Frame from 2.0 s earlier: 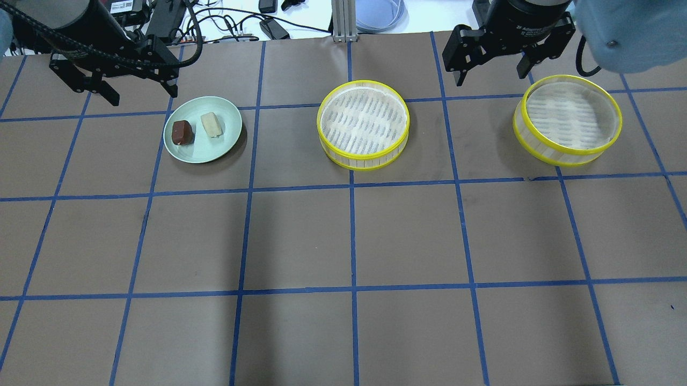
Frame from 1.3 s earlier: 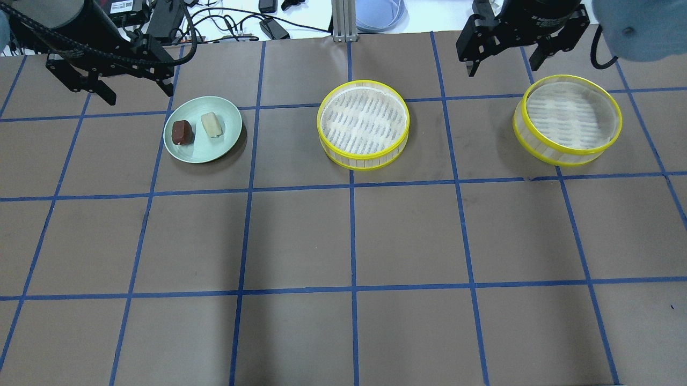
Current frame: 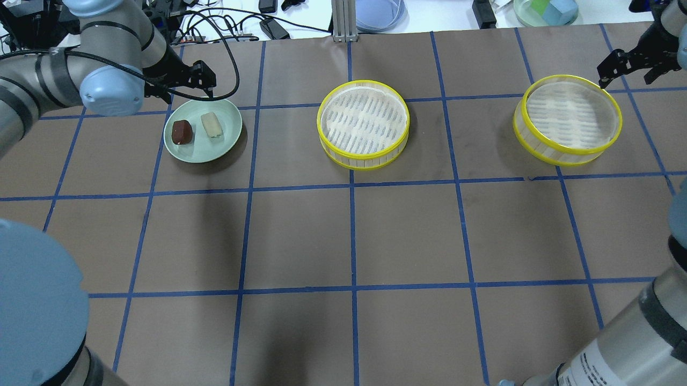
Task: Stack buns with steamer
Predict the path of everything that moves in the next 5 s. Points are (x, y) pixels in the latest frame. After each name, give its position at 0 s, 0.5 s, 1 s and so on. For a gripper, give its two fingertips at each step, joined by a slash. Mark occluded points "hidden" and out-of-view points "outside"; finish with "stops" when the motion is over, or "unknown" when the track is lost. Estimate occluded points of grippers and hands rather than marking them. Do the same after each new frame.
white bun: (211, 125) (211, 125) (212, 125) (213, 125) (215, 113) (252, 101) (321, 96) (345, 106) (354, 104) (366, 115) (376, 106)
yellow-rimmed steamer basket: (567, 120) (567, 120) (568, 120) (573, 121) (575, 115) (567, 103) (549, 91) (545, 86) (538, 84) (534, 77) (509, 73)
robot's left gripper: (175, 103)/(212, 97) (184, 120)/(216, 113) (192, 119)/(222, 110) (206, 129)/(231, 120) (213, 117)/(219, 114) (250, 88)/(254, 85) (324, 86)/(327, 83) (354, 112)/(358, 108) (347, 116)/(366, 96) (342, 114)/(368, 87) (293, 99)/(321, 75)
robot's right gripper: (604, 88)/(645, 83) (606, 109)/(641, 103) (608, 115)/(630, 111) (616, 114)/(619, 114) (620, 105)/(624, 105) (621, 91)/(625, 91) (603, 81)/(607, 81) (601, 74)/(605, 74) (594, 75)/(598, 75) (592, 72)/(596, 71) (551, 69)/(556, 69)

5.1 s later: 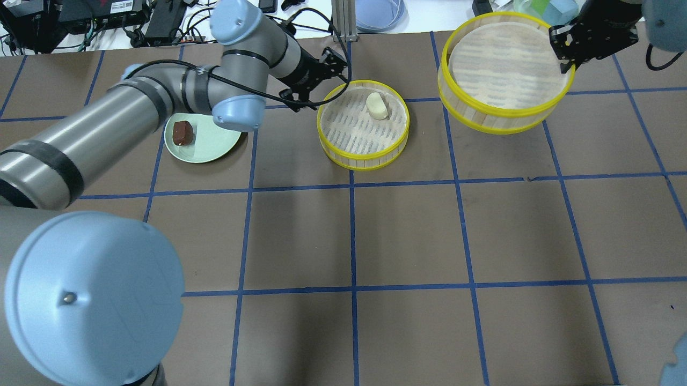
brown bun: (182, 133) (182, 133) (182, 133) (182, 133) (182, 133) (182, 133) (181, 125) (180, 116) (184, 97) (237, 77) (302, 79)
yellow-rimmed steamer basket: (507, 73) (440, 78) (387, 87) (364, 104) (364, 106) stops
robot's left gripper: (283, 98)/(312, 75) (204, 103)/(237, 92) (173, 114)/(206, 112) (164, 122)/(195, 124) (165, 122)/(195, 122) (182, 132)/(206, 129) (187, 139)/(198, 138) (186, 124)/(192, 123) (189, 99)/(194, 98) (238, 73)/(243, 72) (306, 76)/(311, 73)
robot's right gripper: (546, 69)/(550, 69) (462, 75)/(466, 75) (415, 100)/(418, 101) (410, 108)/(414, 108) (412, 109)/(415, 109) (412, 111)/(415, 111) (413, 112)/(416, 113) (410, 112)/(415, 112) (407, 110)/(416, 112) (408, 91)/(444, 95) (441, 95)/(497, 95)

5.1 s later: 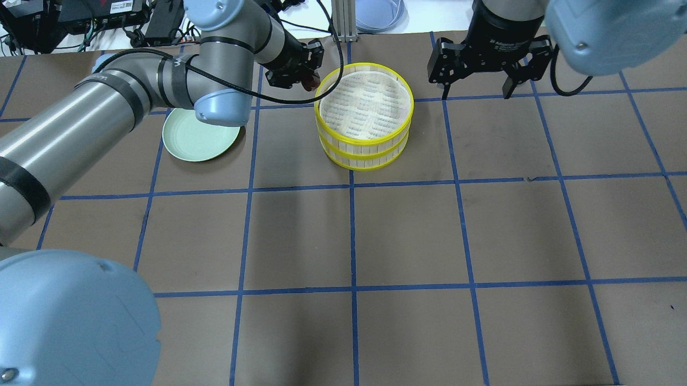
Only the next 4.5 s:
brown bun: (309, 80) (340, 88) (347, 92) stops
robot's left gripper: (312, 78)/(317, 75) (345, 86)/(348, 83) (335, 94)/(362, 71) (312, 86)/(344, 64) (221, 91)/(259, 78) (165, 98)/(213, 88) (150, 106)/(201, 97) (149, 127)/(202, 119) (148, 129)/(200, 121) (143, 128)/(196, 123)
robot's right gripper: (445, 95)/(502, 95) (454, 96)/(515, 93) (467, 86)/(528, 82) (475, 85)/(537, 81) (473, 83)/(534, 79) (471, 72)/(533, 69) stops

